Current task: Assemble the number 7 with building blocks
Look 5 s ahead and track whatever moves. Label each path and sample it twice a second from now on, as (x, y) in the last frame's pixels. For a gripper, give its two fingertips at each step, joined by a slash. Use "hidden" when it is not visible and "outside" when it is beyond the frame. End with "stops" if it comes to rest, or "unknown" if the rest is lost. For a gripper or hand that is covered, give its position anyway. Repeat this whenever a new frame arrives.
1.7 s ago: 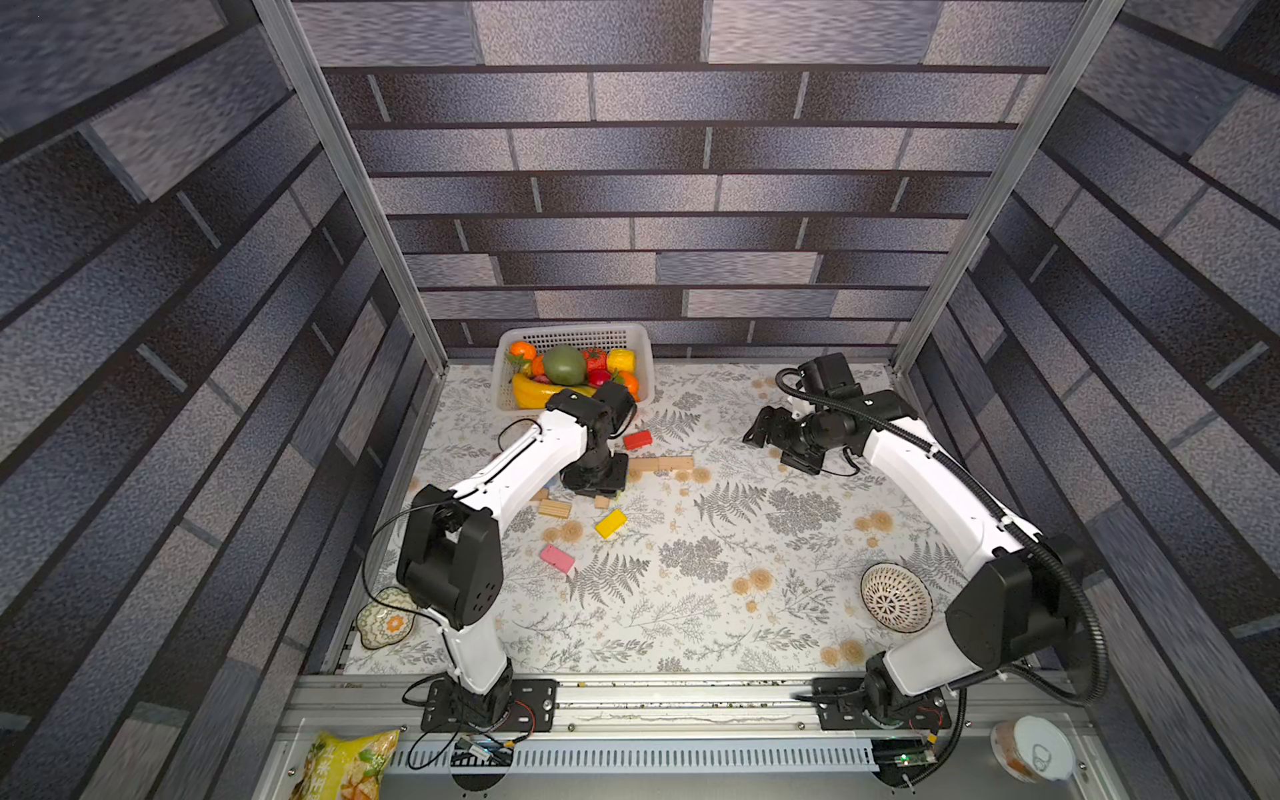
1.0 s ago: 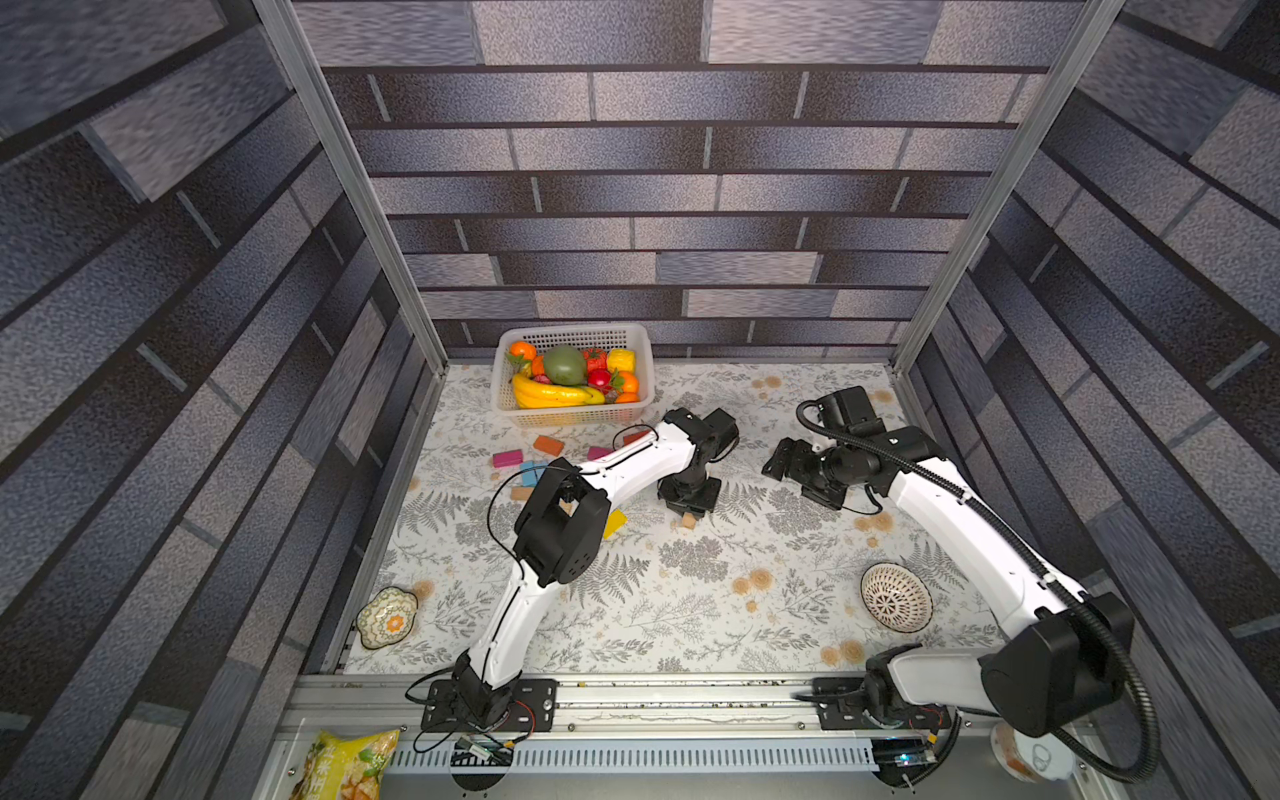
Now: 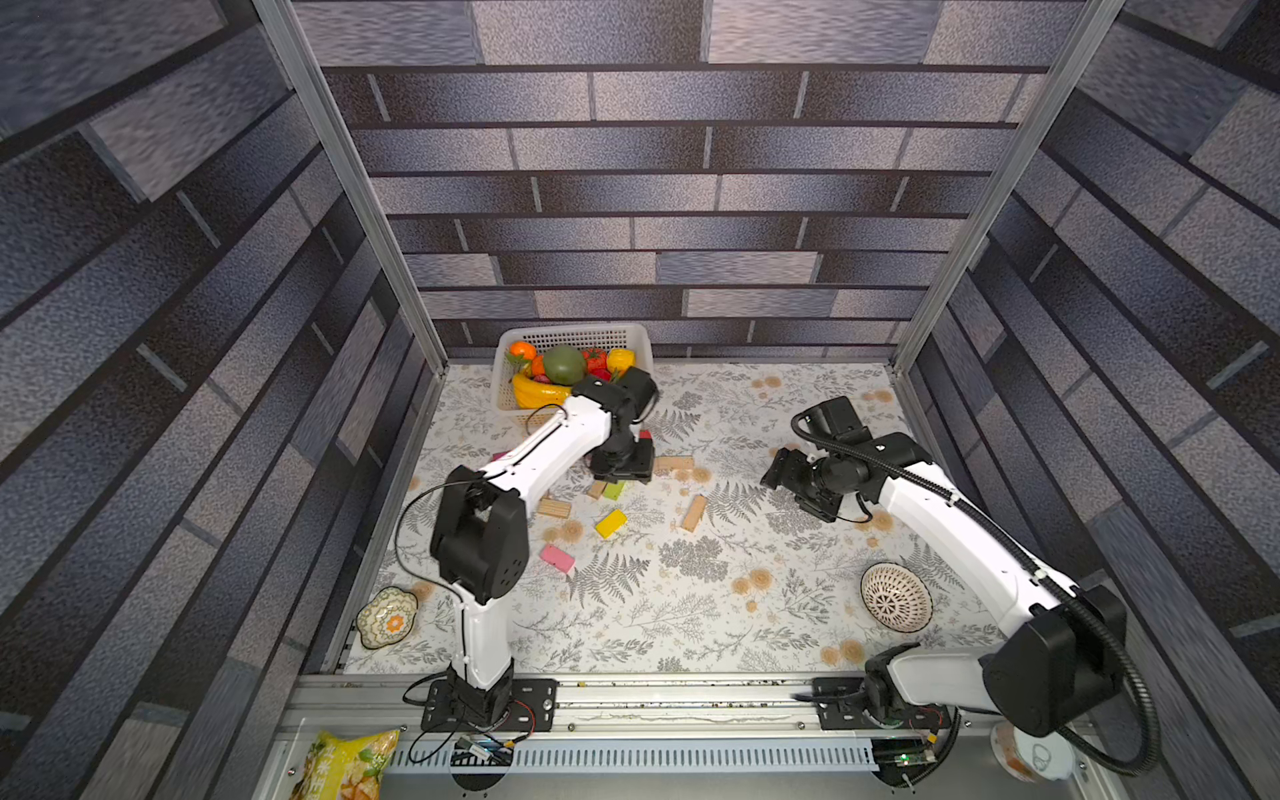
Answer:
robot's left gripper: (618, 481)/(646, 481) (531, 506)/(563, 494) (529, 507)/(563, 494) (522, 514)/(557, 500) stops
robot's right gripper: (761, 483)/(797, 505) (697, 507)/(725, 522) (677, 510)/(703, 522) (682, 518)/(694, 523) (689, 519)/(701, 520) (690, 519)/(709, 518) (690, 515)/(710, 518) (679, 518)/(702, 519) (690, 524)/(701, 524) (678, 493)/(689, 492) (697, 512)/(708, 512)

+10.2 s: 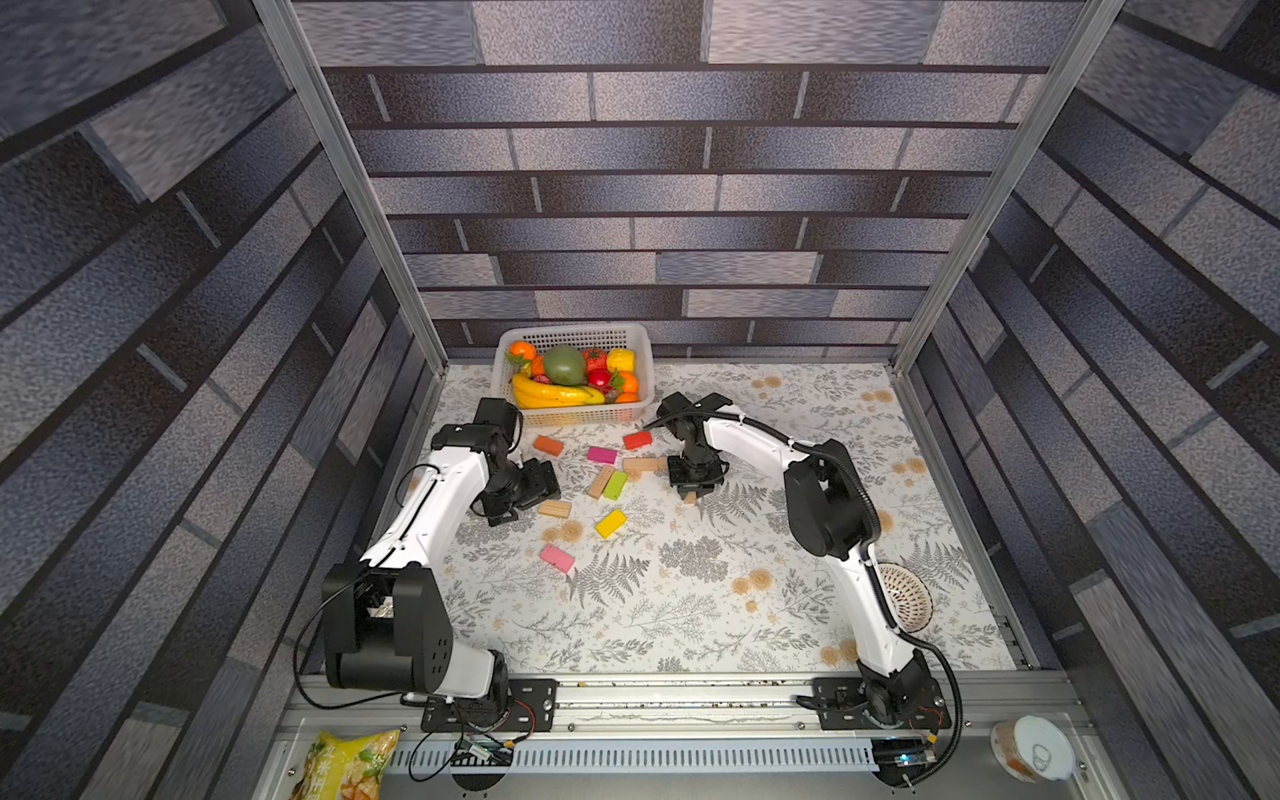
robot's left gripper: (519, 516)/(559, 496) (519, 516)/(559, 496) (517, 516)/(557, 496) (516, 516)/(556, 495) (515, 515)/(556, 494) (516, 523)/(556, 500) (507, 530)/(545, 502) (495, 535)/(518, 499) (507, 518)/(527, 485) stops
robot's right gripper: (685, 495)/(697, 495) (685, 495)/(697, 495) (685, 494)/(697, 494) (679, 493)/(702, 492) (677, 456)/(710, 458) (708, 529)/(709, 530) (688, 514)/(689, 515) (682, 485)/(689, 492) (692, 485)/(700, 491) stops

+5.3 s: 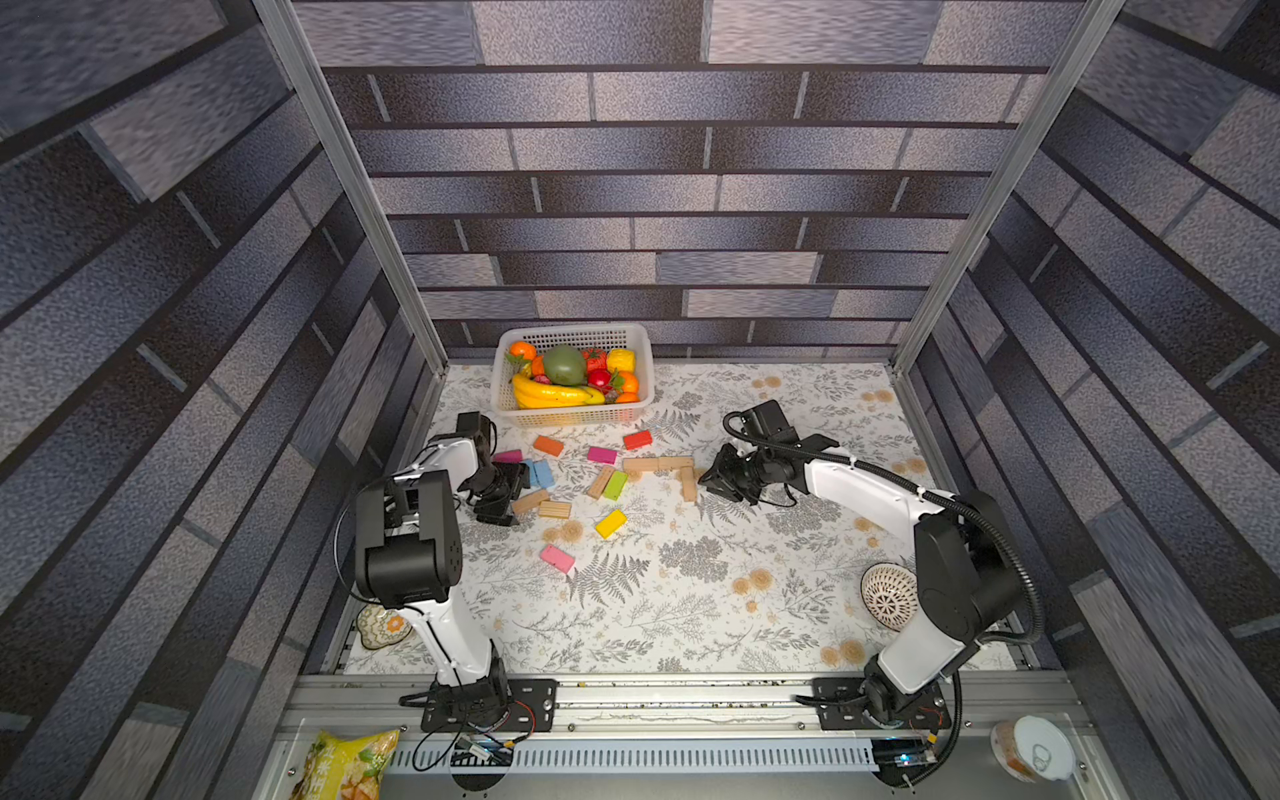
plain wooden block: (530, 502) (536, 504) (555, 486) (574, 467) (616, 484) (672, 524) (698, 542) stops
robot's left gripper: (518, 524)/(529, 489) (526, 526)/(528, 503) (508, 523)/(509, 511) (502, 485)/(509, 475) (665, 484)/(677, 484) (685, 522)/(697, 524) (692, 527)/(712, 530) (587, 476)/(616, 467) (563, 502)/(590, 486) stops
robot's right gripper: (700, 480)/(708, 487) (704, 481)/(712, 488) (703, 472)/(716, 482) (721, 454)/(736, 465) (759, 457)/(774, 469) (769, 479)/(785, 491) (769, 479)/(785, 491) (727, 537)/(747, 542) (695, 537)/(715, 541) (694, 546)/(713, 549) (689, 538)/(700, 539)

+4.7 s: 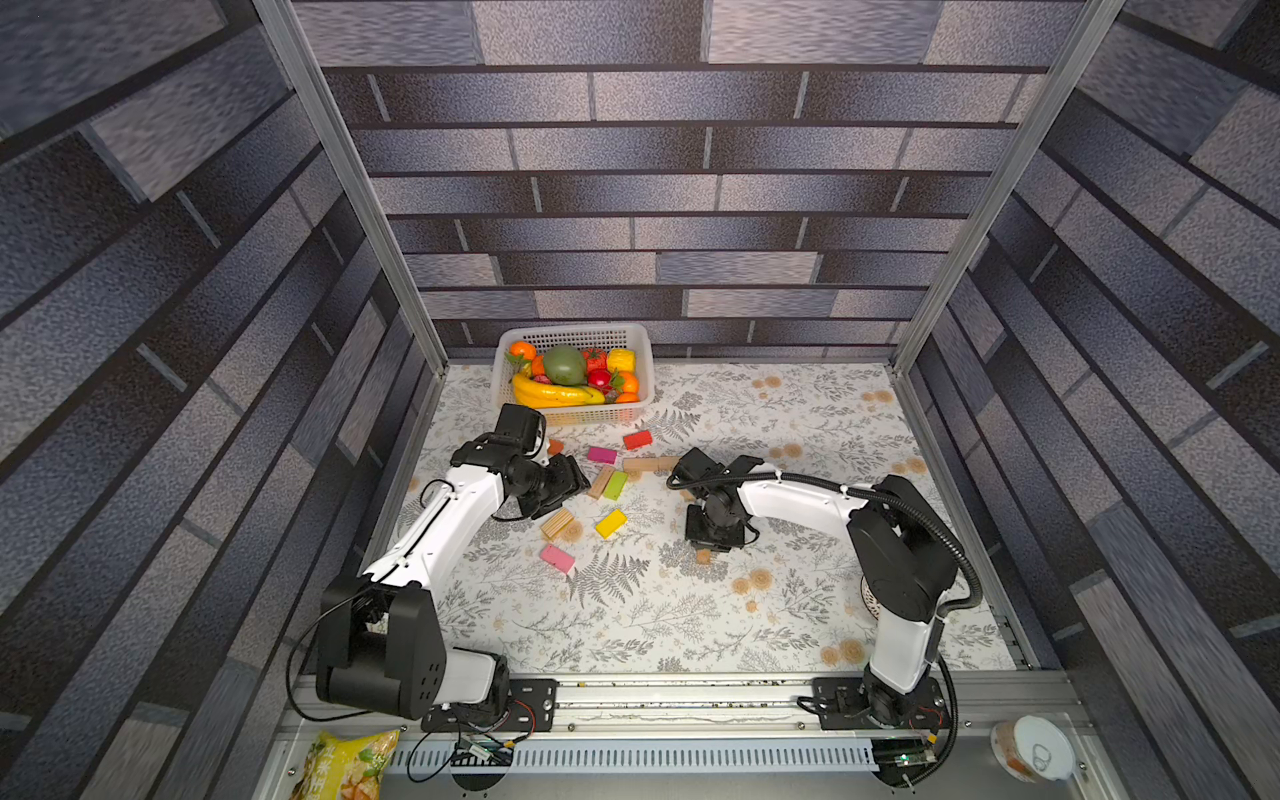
plain wooden block: (706, 546) (696, 534) hidden hidden hidden hidden hidden hidden hidden (694, 520) (694, 520)
robot's right gripper: (697, 547)/(708, 549) (687, 532)/(698, 532) (687, 536)/(707, 535) (693, 545)/(711, 544) (688, 540)/(700, 539) (688, 539)/(700, 539) (688, 532)/(700, 532) (690, 531)/(701, 531) (685, 531)/(705, 531) (702, 485)/(722, 492) (701, 519)/(716, 529)

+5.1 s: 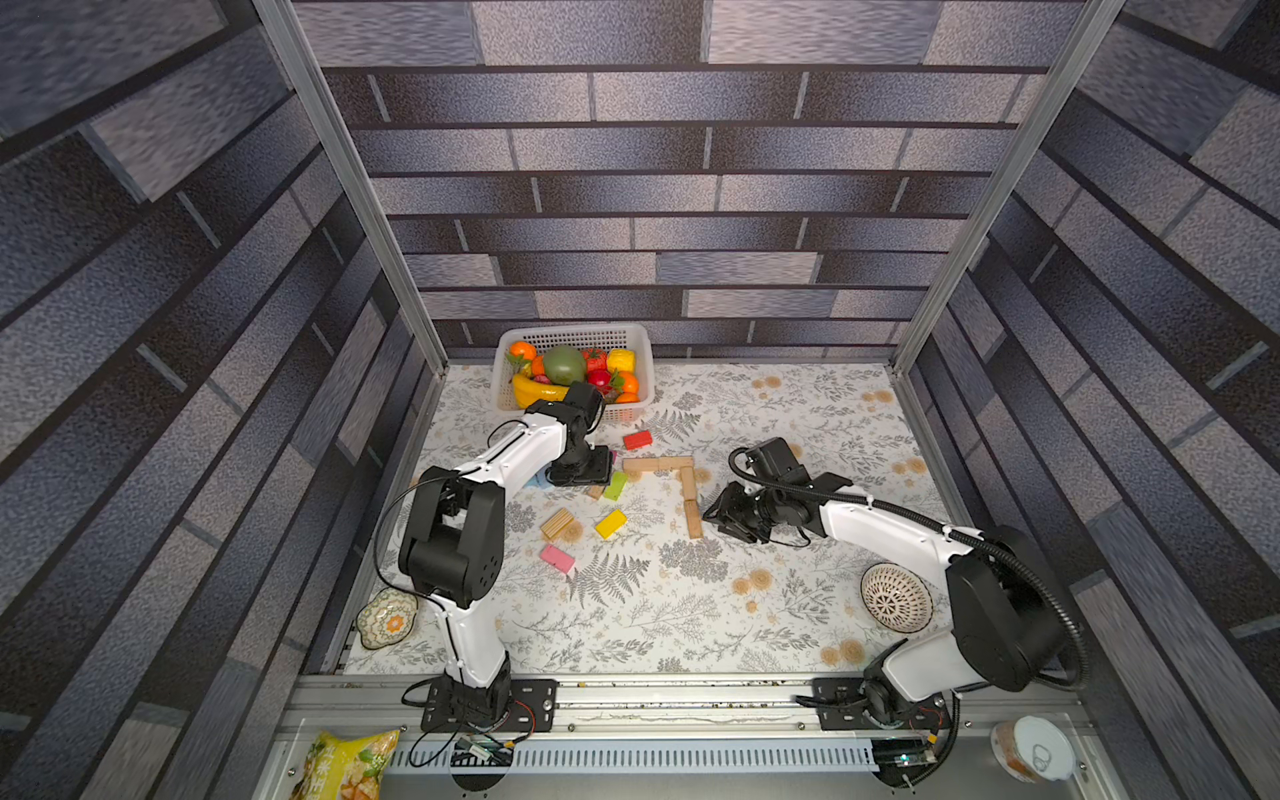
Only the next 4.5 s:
robot's left gripper: (579, 483)/(608, 482) (580, 491)/(607, 495) (574, 490)/(603, 495) (574, 488)/(605, 494) (578, 499)/(607, 505) (580, 492)/(603, 497) (589, 493)/(602, 496) (588, 497)/(599, 500) (622, 520)/(635, 523) (684, 611)/(698, 614)
robot's right gripper: (704, 516)/(719, 527) (718, 508)/(733, 520) (722, 509)/(736, 521) (721, 511)/(735, 523) (721, 511)/(735, 523) (720, 507)/(734, 519) (720, 507)/(734, 519) (725, 507)/(739, 518) (732, 513)/(746, 524) (765, 552)/(782, 562)

